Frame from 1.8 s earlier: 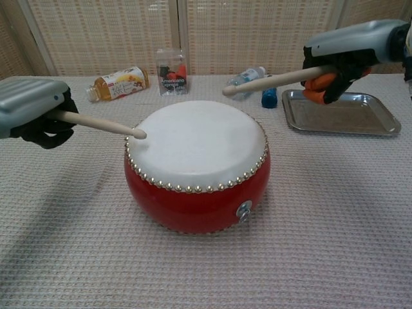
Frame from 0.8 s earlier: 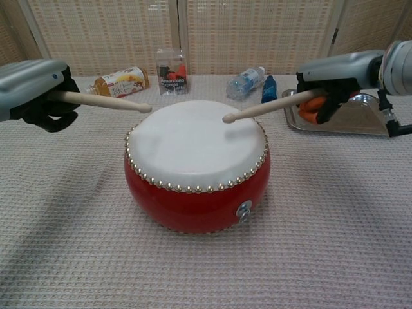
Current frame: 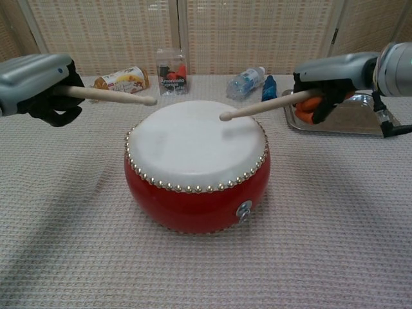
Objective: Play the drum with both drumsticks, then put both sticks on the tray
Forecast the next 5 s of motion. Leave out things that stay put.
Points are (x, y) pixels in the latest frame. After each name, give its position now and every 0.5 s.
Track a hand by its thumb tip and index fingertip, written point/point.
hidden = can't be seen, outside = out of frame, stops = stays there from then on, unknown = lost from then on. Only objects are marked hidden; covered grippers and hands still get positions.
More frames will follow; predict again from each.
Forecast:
wooden drumstick: (281, 102) (271, 69) (275, 106) (274, 83) (277, 108) (281, 86) (300, 86) (345, 80) (346, 87) (350, 112) (347, 108)
wooden drumstick: (90, 93) (104, 128) (100, 108) (103, 119) (92, 97) (91, 100) (61, 72) (50, 78) (33, 75) (25, 70) (27, 62)
left robot hand: (79, 109)/(78, 91) (88, 138)/(94, 122) (85, 120)/(87, 103) (87, 130)/(91, 114) (78, 111)/(79, 94) (75, 114)/(77, 96) (50, 91)/(47, 72) (38, 96)/(35, 78) (23, 94)/(20, 76) (17, 91)/(13, 71) (18, 83)/(14, 63)
right robot hand: (297, 114)/(299, 106) (286, 87)/(289, 78) (290, 118)/(292, 111) (288, 99)/(291, 91) (292, 121)/(294, 113) (295, 101)/(298, 94) (315, 100)/(317, 93) (359, 92)/(361, 86) (361, 99)/(361, 92) (360, 111)/(353, 74) (353, 99)/(343, 55)

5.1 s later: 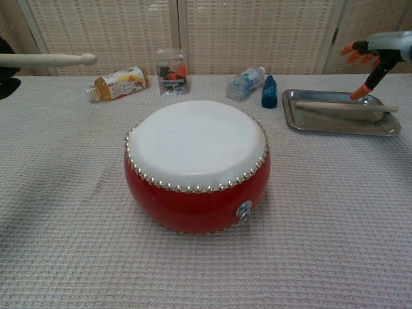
wooden drumstick: (347, 107) (347, 106) (349, 112) (351, 121) (351, 127) stops
wooden drumstick: (27, 61) (79, 61) (130, 70) (159, 72) (174, 76) (180, 77) (181, 76) (179, 74) (179, 73) (178, 69) (178, 65)
left robot hand: (18, 82)/(14, 62) (65, 78)/(64, 58) (105, 85)/(109, 65) (129, 88)/(138, 67) (140, 90)/(150, 69) (144, 91)/(156, 70) (146, 91)/(158, 70) (145, 89)/(158, 69) (141, 89)/(156, 74) (141, 90)/(156, 83) (142, 94)/(162, 83)
right robot hand: (352, 97)/(342, 53) (341, 68)/(315, 28) (285, 65)/(265, 30) (211, 91)/(206, 63) (193, 90)/(192, 66) (186, 89)/(185, 71) (182, 87)/(183, 72) (182, 85)/(184, 70) (181, 83)/(184, 68) (177, 79)/(184, 66) (176, 75)/(183, 62)

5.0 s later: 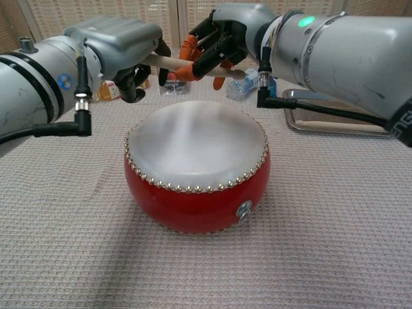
wooden drumstick: (178, 65) (180, 66) (185, 61) (207, 60) (278, 40) (326, 58) (332, 78) (331, 89) (337, 92) (346, 102) (342, 118)
left robot hand: (142, 94)/(162, 83) (137, 98)/(177, 37) (127, 99)/(166, 36) (100, 93)/(132, 30) (68, 89)/(97, 25) (46, 93)/(77, 26) (39, 95)/(68, 27) (31, 97)/(60, 30) (30, 99)/(58, 33) (28, 101)/(55, 35) (26, 99)/(53, 32)
right robot hand: (176, 75)/(183, 62) (177, 75)/(185, 61) (183, 70)/(193, 57) (220, 66)/(227, 52) (295, 46)/(303, 30) (341, 62)/(347, 49) (343, 81)/(346, 71) (339, 91)/(343, 81) (345, 95)/(349, 85) (356, 98)/(353, 87) (367, 89)/(364, 59)

